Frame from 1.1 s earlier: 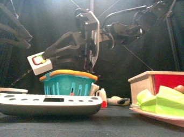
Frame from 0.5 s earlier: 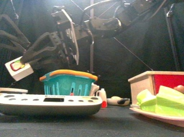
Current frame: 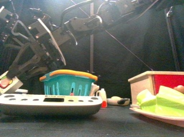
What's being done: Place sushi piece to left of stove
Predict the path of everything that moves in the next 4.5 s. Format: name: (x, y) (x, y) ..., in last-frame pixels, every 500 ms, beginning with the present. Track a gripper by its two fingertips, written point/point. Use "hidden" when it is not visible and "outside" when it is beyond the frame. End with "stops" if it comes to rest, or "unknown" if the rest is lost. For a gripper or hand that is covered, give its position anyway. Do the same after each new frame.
white toy sushi piece: (8, 84) (3, 86) hidden hidden hidden hidden hidden hidden hidden hidden
right gripper: (8, 77)/(17, 80) (2, 78)/(9, 81) outside outside outside outside outside outside outside (0, 59)/(5, 67)

